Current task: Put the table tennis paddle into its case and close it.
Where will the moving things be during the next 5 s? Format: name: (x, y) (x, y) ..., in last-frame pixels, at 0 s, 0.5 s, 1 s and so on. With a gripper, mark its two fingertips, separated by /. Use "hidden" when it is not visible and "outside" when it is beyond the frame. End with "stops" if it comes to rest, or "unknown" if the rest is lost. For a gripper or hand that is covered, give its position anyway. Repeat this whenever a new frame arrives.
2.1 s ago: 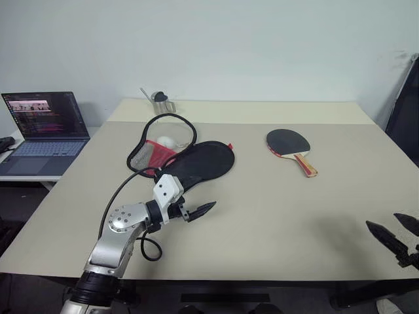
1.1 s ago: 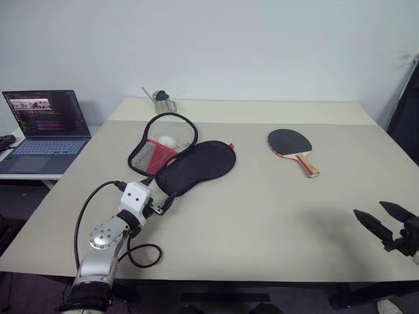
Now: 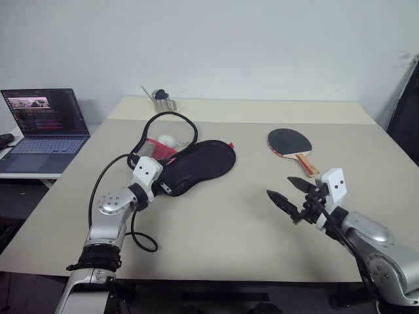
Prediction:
black and red paddle case: (180, 155) (180, 154) (181, 154) (183, 153) (194, 155) (208, 158) (219, 164) (218, 164) (214, 164) stops
white zipper charm: (167, 142) (167, 142) (167, 142) (168, 142) (172, 141) (181, 139) (191, 140) (190, 140) (185, 141) stops
left gripper: (172, 159)/(187, 178) (169, 163)/(182, 178) (168, 170)/(179, 181) (169, 174)/(178, 181) (178, 175)/(184, 180) (196, 180)/(199, 184) (207, 184)/(212, 190) (196, 168)/(206, 184) (193, 150)/(204, 167) (191, 157)/(198, 177) (193, 162)/(198, 183)
right gripper: (266, 190)/(287, 177) (259, 188)/(279, 175) (255, 190)/(275, 176) (250, 194)/(268, 177) (250, 198)/(267, 176) (251, 200)/(268, 177) (254, 197)/(272, 175) (255, 185)/(274, 170) (242, 183)/(261, 172) (229, 184)/(245, 169) (227, 185)/(241, 170)

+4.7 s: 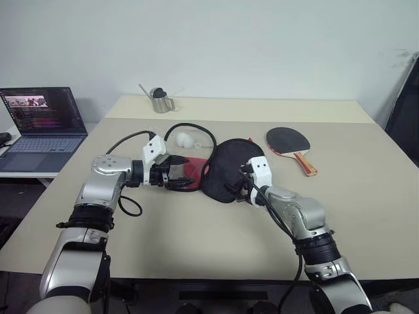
black and red paddle case: (214, 164) (212, 164) (212, 164) (211, 163) (214, 170) (225, 175) (237, 179) stops
white zipper charm: (185, 141) (185, 141) (185, 141) (185, 141) (187, 142) (195, 146) (204, 150) stops
left gripper: (190, 160)/(196, 181) (194, 163)/(200, 185) (194, 164)/(199, 185) (195, 165)/(200, 187) (207, 170)/(211, 192) (213, 175)/(216, 198) (217, 181)/(219, 204) (218, 181)/(220, 204) (229, 168)/(233, 188) (232, 164)/(237, 185) (231, 164)/(236, 185)
right gripper: (225, 184)/(240, 169) (229, 185)/(242, 170) (223, 188)/(236, 172) (226, 185)/(232, 177) (240, 194)/(244, 189) (256, 199)/(260, 193) (273, 201)/(276, 196) (285, 181)/(301, 168) (296, 174)/(315, 162) (297, 170)/(312, 158) (300, 168)/(311, 158)

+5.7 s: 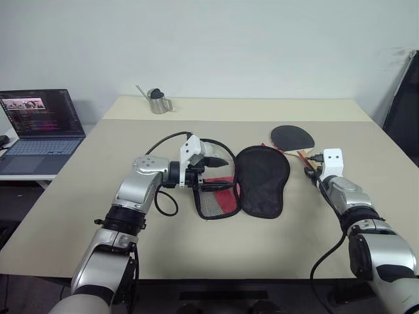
table tennis paddle: (295, 144) (319, 162) (325, 191) (325, 191) (324, 191) (322, 190) (322, 190) (298, 182) (275, 173) (265, 173) (263, 175)
left gripper: (229, 163)/(234, 184) (232, 168)/(238, 189) (242, 171)/(245, 194) (239, 175)/(243, 198) (238, 174)/(242, 197) (237, 171)/(241, 196) (235, 169)/(239, 194) (233, 166)/(237, 190) (231, 162)/(236, 186) stops
right gripper: (304, 167)/(310, 158) (335, 191)/(343, 181) (339, 232)/(350, 218) (332, 219)/(349, 206) (328, 212)/(344, 199) (326, 210)/(340, 198) (326, 210)/(338, 198) (300, 201)/(310, 191) (273, 191)/(282, 183) (263, 190)/(272, 181) (259, 189)/(270, 181)

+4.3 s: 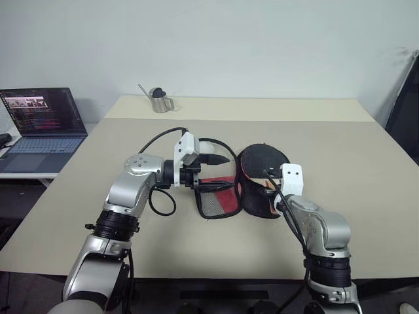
black and red paddle case: (237, 179) (237, 179) (237, 179) (237, 179) (237, 179) (239, 178) (263, 173) (263, 179) (263, 179) (262, 179) (258, 179)
left gripper: (230, 160)/(235, 184) (231, 161)/(236, 185) (225, 160)/(231, 183) (195, 158)/(204, 176) (178, 164)/(188, 180) (199, 167)/(207, 185) (260, 148)/(268, 170) (244, 154)/(251, 175) (232, 154)/(238, 177) (229, 153)/(234, 177) (229, 154)/(234, 177)
right gripper: (264, 190)/(272, 182) (261, 189)/(271, 181) (255, 180)/(268, 170) (256, 178)/(275, 163) (257, 189)/(276, 168) (262, 194)/(278, 170) (272, 188)/(291, 164) (280, 184)/(302, 169) (277, 185)/(299, 172) (271, 186)/(291, 173) (265, 187)/(281, 175)

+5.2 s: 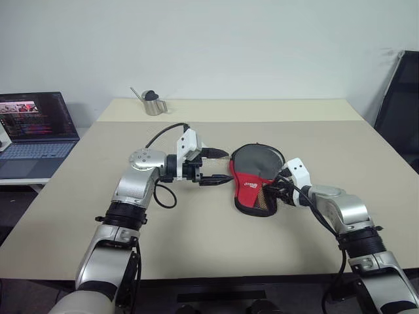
table tennis paddle: (257, 175) (257, 175) (251, 182) (238, 196) (232, 213) (235, 216) stops
black and red paddle case: (257, 179) (257, 178) (251, 184) (238, 200) (232, 218) (235, 223) (238, 224) stops
white zipper charm: (200, 150) (201, 150) (198, 150) (201, 150) (205, 162) (205, 165) (208, 166) stops
left gripper: (229, 154)/(234, 178) (210, 173)/(213, 196) (209, 184)/(209, 207) (204, 194)/(203, 218) (202, 201)/(200, 227) (204, 202)/(200, 228) (204, 203)/(200, 229) (206, 203)/(203, 229) (209, 191)/(208, 215) (202, 174)/(210, 192) (191, 163)/(205, 176)
right gripper: (263, 187)/(277, 177) (263, 188)/(270, 183) (257, 196)/(263, 191) (244, 211)/(250, 206) (240, 228)/(245, 224) (243, 233)/(249, 228) (247, 234)/(252, 230) (246, 237)/(253, 230) (251, 219)/(268, 204) (232, 210)/(251, 191) (217, 213)/(235, 196)

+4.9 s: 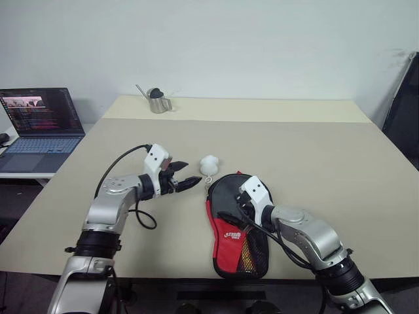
white zipper charm: (208, 166) (208, 166) (210, 166) (212, 166) (218, 166) (231, 162) hidden hidden hidden hidden (276, 175)
left gripper: (189, 164)/(202, 177) (202, 159)/(215, 169) (205, 161)/(215, 170) (208, 162)/(216, 171) (214, 164)/(221, 171) (227, 159)/(234, 166) (247, 161)/(253, 168) (266, 163)/(272, 169) (264, 167)/(268, 176) (251, 165)/(252, 180) (243, 169)/(244, 189)
right gripper: (217, 213)/(236, 196) (214, 213)/(233, 197) (218, 213)/(236, 197) (221, 212)/(239, 198) (225, 211)/(241, 198) (224, 210)/(241, 198) (225, 211)/(241, 198) (226, 213)/(240, 199) (227, 214)/(242, 200) (228, 215)/(246, 202) (234, 212)/(254, 199)

